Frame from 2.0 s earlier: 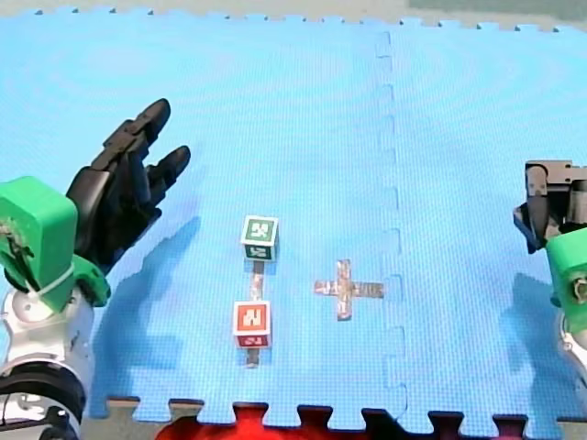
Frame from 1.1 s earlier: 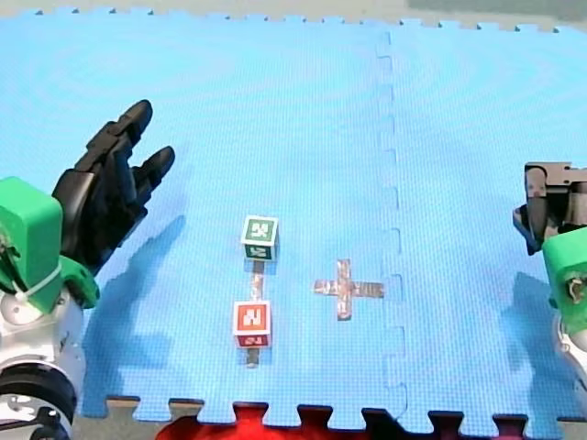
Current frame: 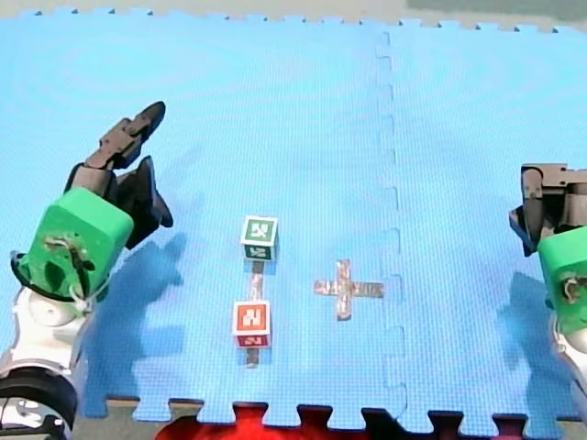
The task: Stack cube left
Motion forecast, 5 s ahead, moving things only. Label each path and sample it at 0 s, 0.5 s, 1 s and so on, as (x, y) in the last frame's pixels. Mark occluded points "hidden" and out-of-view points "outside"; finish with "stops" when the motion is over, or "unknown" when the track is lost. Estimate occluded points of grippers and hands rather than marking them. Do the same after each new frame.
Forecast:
robot's left hand: (160, 192) (159, 208) (169, 238) (166, 245) (171, 263) (152, 313) (152, 320) (182, 332) (198, 345) (190, 350) (190, 353)
robot's right hand: (502, 198) (503, 198) (502, 197) (502, 197) (501, 197) (503, 198) (505, 194) (506, 191) (507, 184) (509, 181) (511, 180)

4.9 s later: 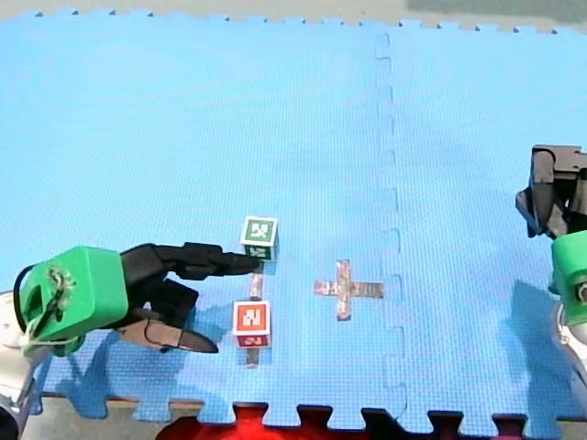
red cube: (252, 324) (253, 324) (254, 324) (255, 324) (258, 327) (259, 327) (257, 333) (258, 334) (260, 333) (289, 322) (314, 298)
robot's left hand: (190, 352) (201, 349) (212, 349) (221, 359) (226, 374) (231, 376) (232, 371) (234, 369) (239, 366) (264, 346) (285, 324)
robot's right hand: (511, 180) (512, 179) (515, 179) (515, 178) (516, 173) (517, 169) (515, 166) (518, 166) (517, 168) (507, 172) (504, 178)

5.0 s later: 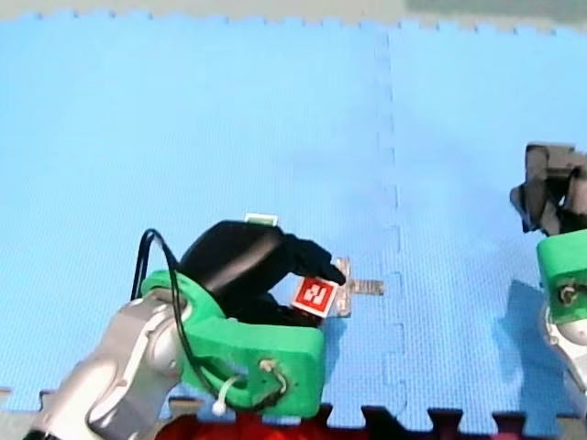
red cube: (314, 299) (315, 279) (314, 265) (322, 264) (330, 262) (337, 261) (341, 261) (335, 270) (330, 277) stops
green cube: (260, 236) (261, 226) hidden hidden (270, 209) (267, 208) (267, 208) hidden (267, 208) stops
robot's left hand: (284, 326) (291, 313) (291, 287) (293, 281) (307, 283) (318, 282) (321, 283) (319, 286) (335, 283) (328, 297) (269, 256)
robot's right hand: (504, 178) (500, 180) (488, 173) (489, 171) (490, 170) (493, 168) (496, 164) (495, 156) (493, 153) (488, 152) (488, 157)

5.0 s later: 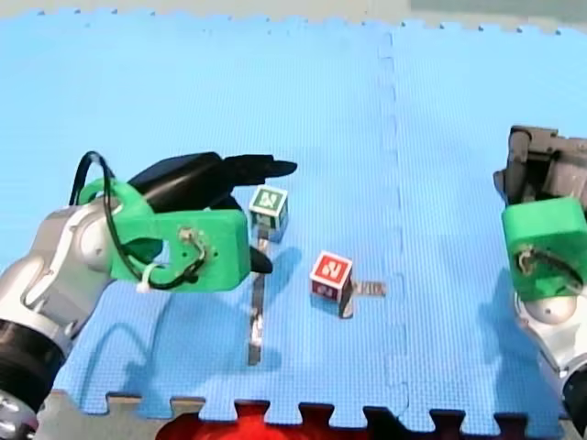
robot's left hand: (265, 247) (229, 225) (218, 221) (218, 229) (223, 225) (225, 217) (220, 224) (217, 225) (220, 220) (231, 224) (246, 244)
robot's right hand: (488, 158) (491, 167) (490, 170) (489, 170) (503, 172) (506, 178) (507, 178) (507, 176) (507, 179) (506, 186) (517, 191)

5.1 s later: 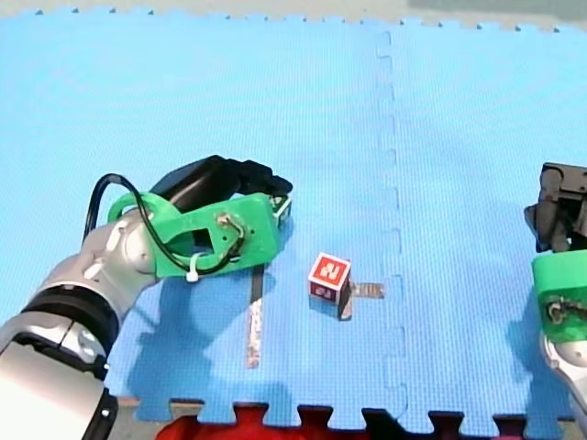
green cube: (272, 207) (272, 205) (272, 205) (270, 207) (278, 235) (272, 257) (265, 279) stops
robot's left hand: (249, 247) (253, 246) (255, 249) (248, 252) (238, 262) (211, 278) (185, 268) (215, 257) (229, 282) (239, 292) (234, 298)
robot's right hand: (519, 192) (521, 200) (523, 206) (520, 207) (517, 208) (513, 207) (518, 193) (517, 199) (519, 201) (524, 202) (525, 199)

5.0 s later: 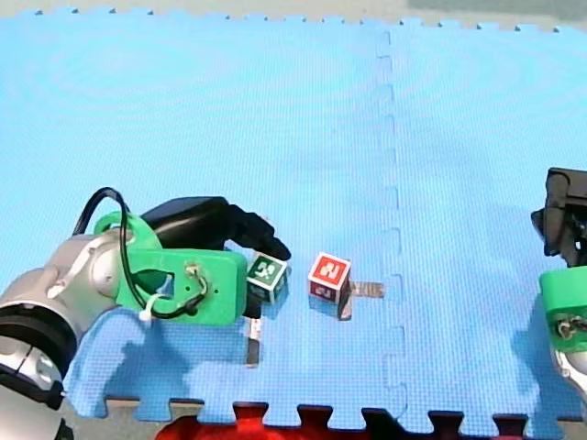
green cube: (266, 279) (266, 281) (274, 271) (275, 258) (273, 245) (280, 213) (287, 222) (301, 224) (309, 231) (317, 239) (328, 255)
robot's left hand: (234, 298) (241, 296) (237, 277) (239, 264) (233, 243) (237, 215) (242, 225) (260, 226) (269, 234) (280, 241) (289, 255)

